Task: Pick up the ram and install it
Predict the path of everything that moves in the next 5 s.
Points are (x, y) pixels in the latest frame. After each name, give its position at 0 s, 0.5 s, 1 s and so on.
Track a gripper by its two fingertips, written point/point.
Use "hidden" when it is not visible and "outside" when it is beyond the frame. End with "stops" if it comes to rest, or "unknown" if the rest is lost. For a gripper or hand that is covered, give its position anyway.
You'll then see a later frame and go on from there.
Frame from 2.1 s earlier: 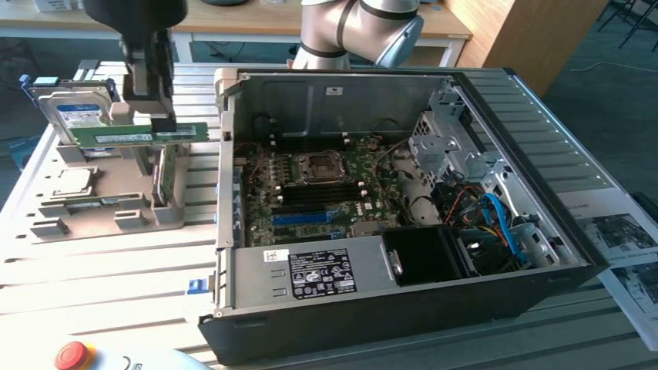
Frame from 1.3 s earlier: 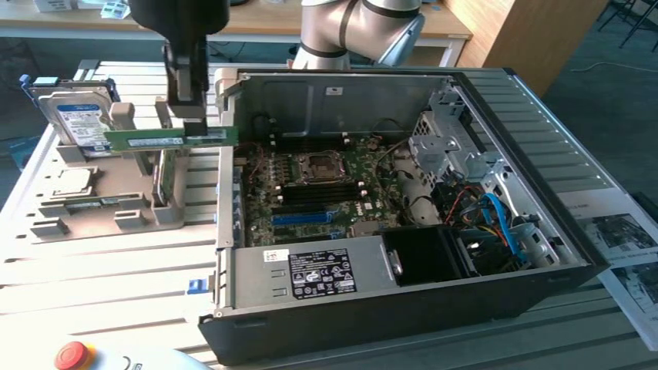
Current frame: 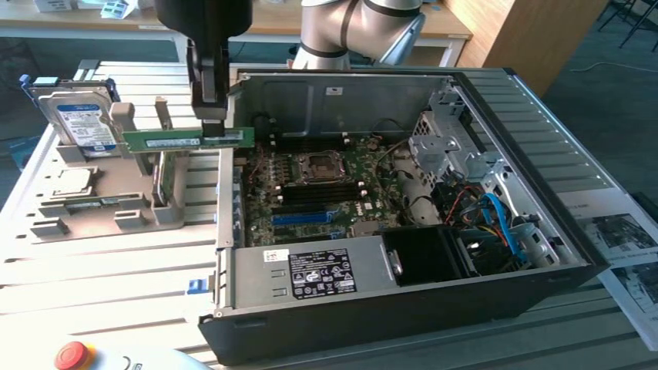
green RAM stick: (189, 140) (188, 137) (189, 135) (195, 135) (200, 136) (214, 137) (230, 139) (246, 141) (262, 143) (278, 145) (294, 147)
gripper: (212, 136)/(212, 137) (211, 132)/(211, 133) (210, 131)/(210, 132) (213, 131)/(213, 132) (224, 132)/(224, 133) (237, 133)/(237, 134) (251, 135)/(252, 136) (267, 137)/(267, 138) (283, 139)/(283, 140) (298, 141)/(299, 142) (314, 143)/(315, 144)

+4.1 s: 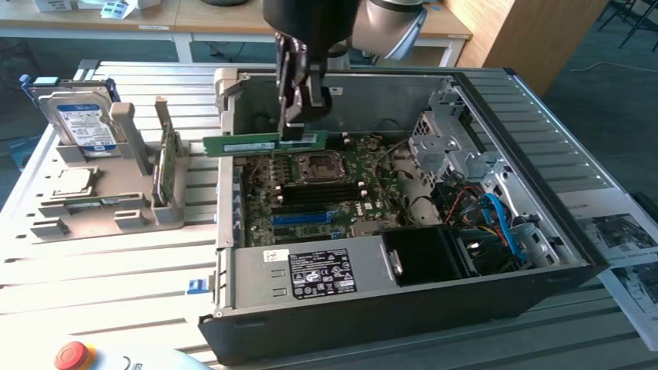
green RAM stick: (265, 144) (281, 146) (297, 147) (314, 149) (330, 150) (345, 152) (352, 153) (354, 153) stops
gripper: (286, 139)/(286, 140) (302, 141)/(302, 142) (318, 143)/(318, 144) (334, 145)/(334, 146) (350, 146)/(350, 147) (366, 148)/(366, 149) (375, 148)/(375, 149) stops

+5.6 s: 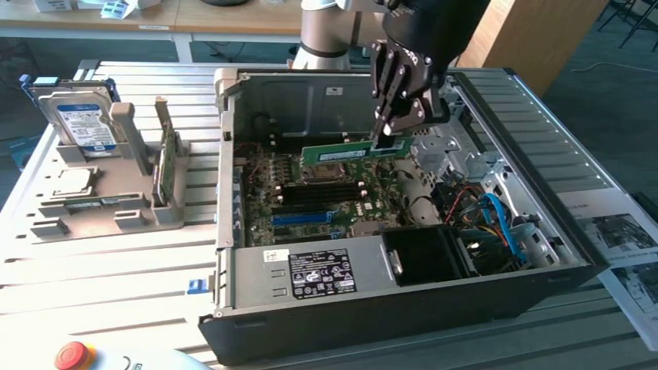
green RAM stick: (358, 151) (357, 150) (356, 147) (355, 143) (354, 139) (353, 134) (352, 129) (351, 125) (350, 120) (349, 115) (349, 110)
gripper: (379, 147)/(379, 148) (378, 146)/(379, 147) (377, 143)/(378, 144) (376, 139)/(376, 140) (374, 134)/(375, 135) (373, 129)/(374, 130) (372, 124)/(372, 125) (371, 119)/(371, 120) (369, 115)/(370, 115) (368, 110)/(368, 111) (366, 105)/(367, 106)

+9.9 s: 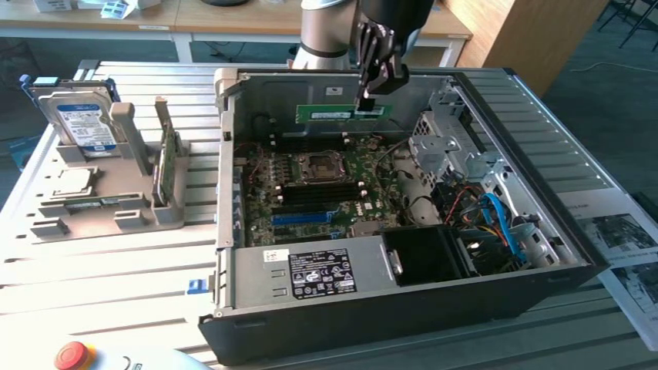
green RAM stick: (343, 114) (343, 116) (343, 119) (342, 121) (342, 124) (341, 126) (340, 128) (340, 130) (339, 133) (338, 136) (338, 140)
gripper: (361, 109)/(362, 110) (361, 111)/(361, 112) (360, 113)/(361, 114) (360, 116)/(360, 117) (359, 119)/(359, 119) (358, 121)/(359, 122) (357, 123)/(358, 124) (357, 125)/(357, 126) (356, 128)/(356, 129) (355, 131)/(356, 132) (354, 135)/(355, 136)

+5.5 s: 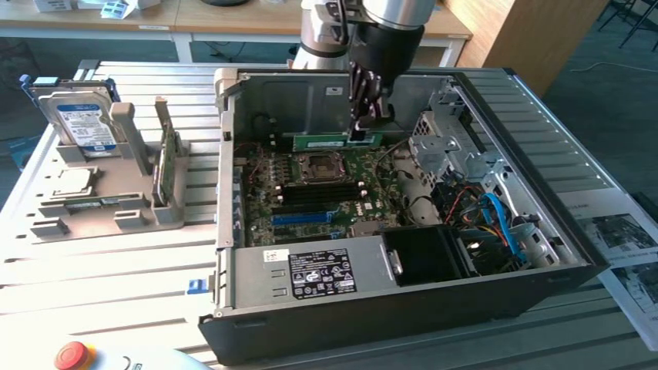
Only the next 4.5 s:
green RAM stick: (337, 143) (336, 149) (335, 155) (333, 160) (333, 162) (332, 164) (331, 167) (331, 170) stops
gripper: (353, 138)/(354, 139) (352, 143)/(353, 143) (349, 152)/(350, 153) (349, 155)/(349, 156) (348, 158)/(348, 159) (347, 161)/(347, 162) (346, 164)/(346, 165) (345, 166)/(345, 167) stops

